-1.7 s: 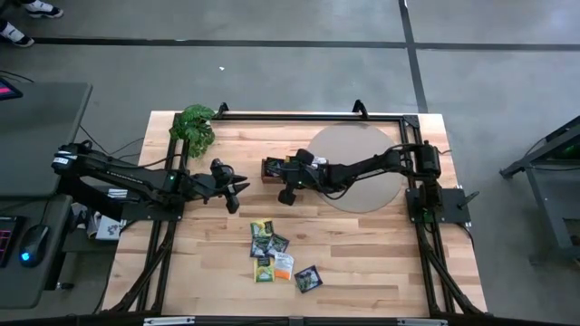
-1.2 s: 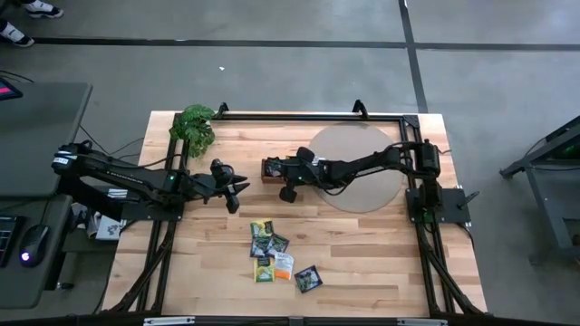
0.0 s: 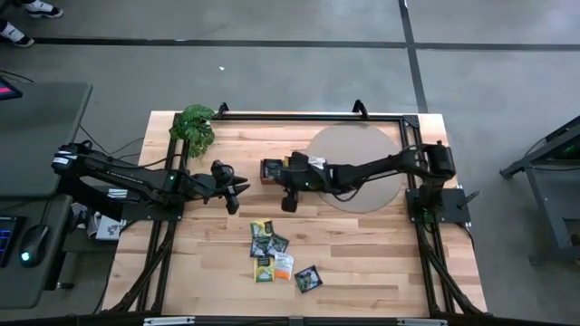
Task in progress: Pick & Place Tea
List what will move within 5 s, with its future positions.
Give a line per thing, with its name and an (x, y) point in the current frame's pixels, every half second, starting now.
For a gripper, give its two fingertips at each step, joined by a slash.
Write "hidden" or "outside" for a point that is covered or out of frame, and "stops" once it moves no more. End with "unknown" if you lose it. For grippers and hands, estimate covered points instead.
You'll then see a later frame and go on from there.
dark purple tea bag: (308, 279) (308, 279) (308, 279) (308, 279) (308, 279) (308, 279) (308, 279) (305, 269) (302, 257) (301, 248) (299, 241)
robot's left gripper: (248, 179)/(251, 184) (250, 184)/(252, 188) (260, 210)/(261, 215) (272, 231)/(273, 236) (290, 251)/(290, 256) (289, 261)/(289, 267) (287, 263)/(287, 269) (286, 263)/(287, 269) (282, 254)/(284, 259) (291, 238)/(293, 241) (287, 234)/(290, 235)
robot's right gripper: (274, 180)/(274, 180) (291, 226)/(291, 226) (310, 246)/(310, 246) (316, 272)/(316, 272) (318, 279)/(318, 279) (316, 279)/(316, 279) (316, 279)/(316, 279) (312, 271)/(312, 271) (311, 255)/(311, 255) (309, 244)/(309, 244) (310, 243)/(310, 243)

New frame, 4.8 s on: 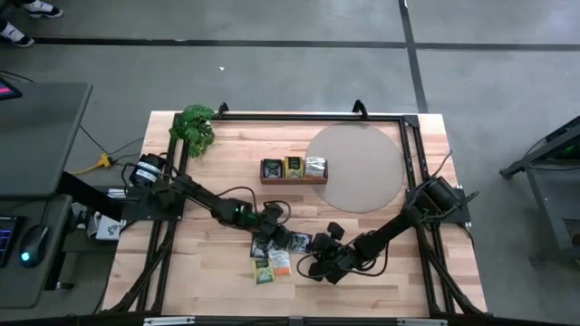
dark purple tea bag: (300, 243) (299, 239) (297, 235) (298, 233) (298, 233) (295, 228) (286, 215) (279, 197) (273, 193) hidden hidden
robot's left gripper: (289, 235)/(292, 237) (287, 231)/(291, 232) (287, 231)/(291, 232) (294, 228)/(297, 229) (294, 227)/(294, 228) (294, 228)/(294, 228) (286, 209)/(286, 209) (280, 176)/(280, 176) (276, 167)/(276, 167) (273, 165)/(273, 165) (273, 160)/(273, 160)
robot's right gripper: (310, 243)/(310, 243) (309, 242)/(309, 242) (303, 236)/(303, 236) (302, 236)/(302, 236) (302, 239)/(302, 239) (311, 240)/(311, 240) (324, 253)/(324, 253) (323, 260)/(323, 260) (320, 265)/(320, 265) stops

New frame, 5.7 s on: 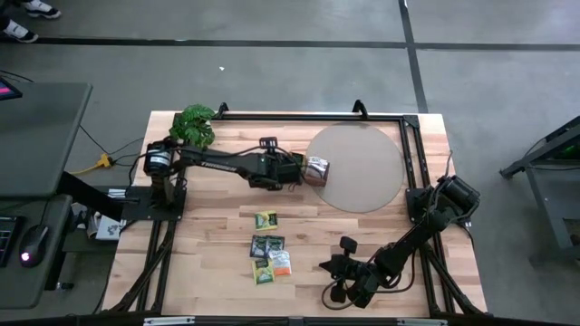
robot's left gripper: (277, 154)/(277, 154) (275, 160)/(275, 160) (279, 163)/(279, 164) (279, 159)/(279, 168) (270, 147)/(273, 158) (251, 177)/(255, 183) (256, 196)/(256, 196) (258, 204)/(258, 204) (261, 215)/(261, 215) (260, 219)/(260, 219) (262, 221)/(262, 221)
robot's right gripper: (320, 265)/(320, 265) (320, 265)/(320, 265) (320, 265)/(320, 265) (321, 266)/(321, 266) (320, 265)/(320, 265) (308, 258)/(308, 258) (293, 234)/(293, 234) stops

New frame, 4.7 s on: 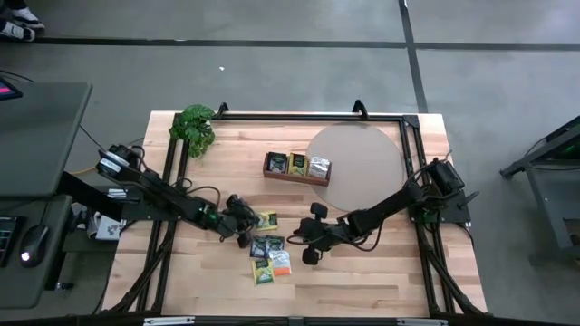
yellow-green tea bag: (266, 221) (269, 220) (271, 220) (272, 221) (273, 222) (275, 224) (276, 225) (277, 227) (279, 228) (287, 226) (299, 201)
robot's left gripper: (261, 220)/(261, 220) (261, 220)/(261, 220) (262, 223)/(262, 223) (262, 223)/(262, 223) (263, 223)/(263, 223) (268, 226)/(268, 226) (269, 226)/(269, 226) (272, 227)/(272, 227) (272, 226)/(272, 226) (273, 221)/(273, 221) (274, 218)/(274, 218)
robot's right gripper: (294, 233)/(294, 233) (293, 227)/(293, 227) (285, 224)/(290, 218) (285, 222)/(293, 217) (281, 225)/(288, 222) (280, 228)/(288, 225) (283, 233)/(290, 229) (279, 232)/(284, 229) (282, 233)/(282, 233) (291, 237)/(291, 237) (304, 209)/(304, 209)

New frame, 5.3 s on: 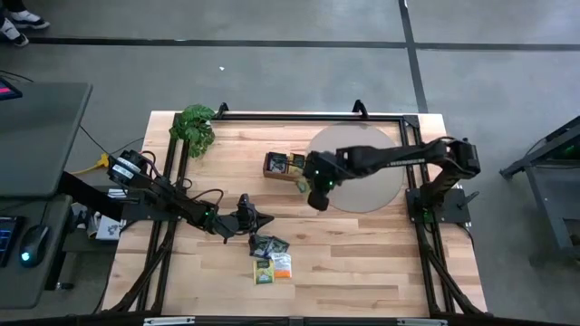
yellow-green tea bag: (305, 183) (299, 166) stops
robot's right gripper: (311, 189)/(311, 189) (307, 160)/(307, 160) (305, 162)/(305, 162) (304, 164)/(304, 164) (306, 167)/(306, 167) (306, 168)/(306, 168) (307, 168)/(307, 168) (306, 169)/(306, 167) (306, 165)/(305, 159) stops

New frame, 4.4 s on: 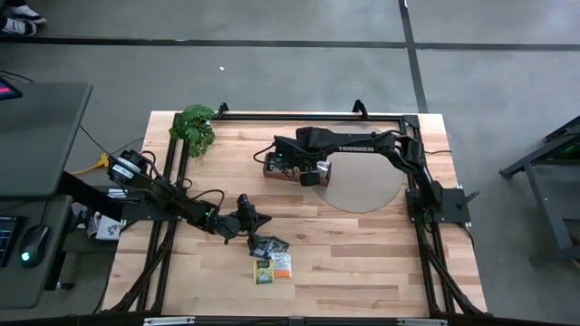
robot's left gripper: (272, 218)/(272, 219) (272, 218)/(272, 218) (273, 226)/(273, 226) (274, 258)/(274, 258) (284, 283)/(284, 283) (287, 273)/(287, 273) stops
robot's right gripper: (307, 162)/(307, 155) (309, 159)/(308, 152) (300, 198)/(299, 191) (304, 230)/(303, 223) (298, 252)/(297, 245) (297, 258)/(297, 250) (289, 256)/(290, 249) (288, 253)/(288, 247) (285, 257)/(285, 250) (284, 263)/(284, 257) (284, 258)/(284, 258)

